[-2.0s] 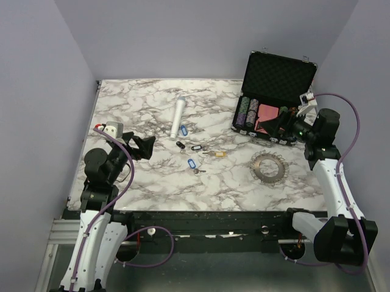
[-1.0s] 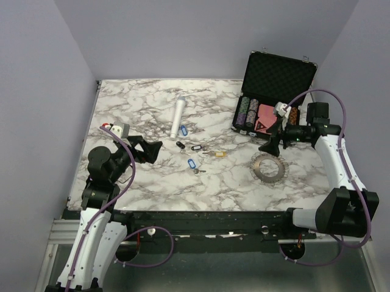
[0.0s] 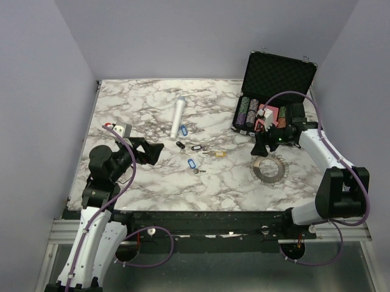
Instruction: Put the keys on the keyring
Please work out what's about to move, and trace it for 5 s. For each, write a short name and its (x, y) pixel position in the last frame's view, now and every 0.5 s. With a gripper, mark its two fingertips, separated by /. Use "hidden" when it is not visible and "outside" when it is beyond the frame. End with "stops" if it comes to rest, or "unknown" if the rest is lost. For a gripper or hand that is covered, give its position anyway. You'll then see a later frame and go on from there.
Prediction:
robot's left gripper: (145, 138)/(163, 143) (146, 138)/(164, 144) (146, 138)/(164, 144) (147, 138)/(164, 144) (147, 139)/(164, 144) (147, 139)/(164, 144) (150, 140)/(167, 145) stops
robot's right gripper: (251, 153)/(259, 144) (261, 152)/(270, 145) (275, 149)/(281, 147) (278, 156)/(283, 153) (268, 164)/(271, 160) (262, 174)/(265, 170) (241, 169)/(242, 162) (219, 151)/(220, 144) (219, 156)/(218, 147) (216, 156)/(215, 151) (215, 154)/(214, 152)

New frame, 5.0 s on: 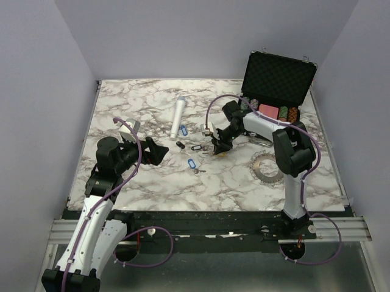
key with yellow tag: (216, 154) (218, 154) (226, 178) (229, 185) (232, 192) (233, 192) (233, 193) (234, 193) (233, 192) (231, 192) (228, 190)
robot's left gripper: (152, 142)/(168, 148) (154, 143)/(169, 149) (187, 167)/(190, 181) (222, 195)/(223, 203) (228, 190)/(230, 194) (230, 187)/(231, 192) (231, 188)/(233, 192) (233, 188)/(234, 191) (234, 189)/(234, 189) (227, 191)/(227, 191) (227, 188)/(227, 188)
robot's right gripper: (214, 154)/(214, 152) (214, 154)/(214, 154) (228, 173)/(228, 173) (234, 187)/(234, 187) (234, 189)/(234, 189) (234, 190)/(234, 190) (234, 190)/(234, 190) (234, 190)/(234, 190) (234, 190)/(234, 190) (234, 190)/(231, 187) (231, 189)/(228, 184)

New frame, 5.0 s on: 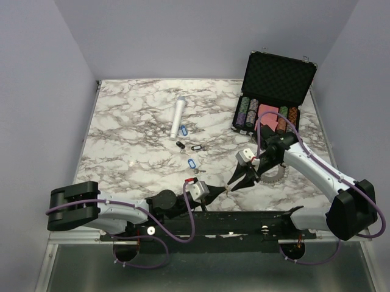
robot's left gripper: (226, 188)/(226, 188) (227, 188)/(227, 188) (227, 188)/(227, 188) (218, 182)/(224, 193) (215, 182)/(221, 194) (223, 183)/(227, 191) (225, 183)/(228, 188) stops

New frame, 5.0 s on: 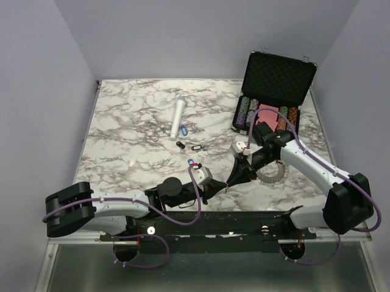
key with yellow tag: (227, 189) (227, 189) (227, 189) (227, 189) (227, 190) (233, 180) (242, 176) (243, 175) (238, 172) stops
robot's left gripper: (227, 184)/(227, 184) (227, 184)/(227, 184) (226, 184)/(226, 184) (227, 184)/(227, 184) (226, 184)/(226, 184) (201, 164)/(212, 180) (171, 161)/(185, 181) stops
robot's right gripper: (228, 185)/(227, 183) (227, 185)/(227, 183) (227, 185)/(227, 183) (228, 185)/(227, 183) (227, 184)/(227, 184) (232, 177)/(232, 177) (246, 171)/(246, 171) (242, 165)/(242, 165) (233, 165)/(233, 165) (231, 168)/(231, 168) (230, 168)/(231, 166)

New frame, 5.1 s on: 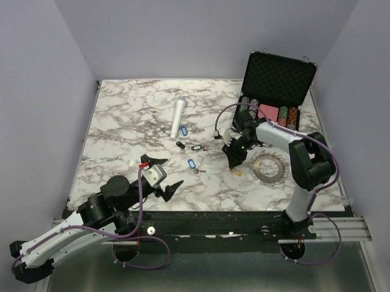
robot's left gripper: (168, 160)/(183, 180) (165, 159)/(180, 178) (168, 158)/(183, 176) (168, 158)/(183, 176) (168, 158)/(183, 176) (168, 158)/(183, 175) (168, 158)/(183, 175) (168, 158)/(183, 175) (167, 157)/(182, 175) (171, 158)/(185, 176) (182, 159)/(194, 178)
robot's right gripper: (230, 167)/(231, 165) (238, 156)/(240, 151) (267, 155)/(271, 149) (265, 167)/(272, 161) (260, 176)/(266, 170) (260, 177)/(264, 174) (262, 177)/(263, 176) (263, 177)/(263, 177) (269, 173)/(269, 173) (279, 160)/(279, 160) (281, 149)/(281, 149)

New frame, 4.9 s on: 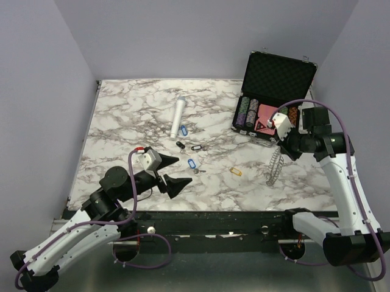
large metal ring with small keyrings: (275, 166) (265, 159) (252, 160) (245, 176) (245, 179) (245, 180) (245, 180) (244, 177) (243, 179) (234, 184) (236, 190)
robot's left gripper: (180, 159)/(192, 178) (196, 158)/(204, 175) (227, 152)/(233, 172) (241, 162)/(244, 175) (242, 162)/(245, 171) (245, 162)/(247, 169) (247, 165)/(248, 169) (248, 166)/(249, 169) (248, 169)/(248, 169) (239, 177)/(239, 177) (235, 180)/(235, 180)
robot's right gripper: (282, 151)/(282, 151) (270, 148)/(270, 148) (257, 152)/(257, 152) (249, 162)/(249, 162) (248, 163)/(248, 163) (248, 164)/(248, 164) (248, 165)/(248, 165) (248, 166)/(248, 166) (248, 168)/(248, 168) (251, 173)/(249, 160) (243, 183)/(239, 172)

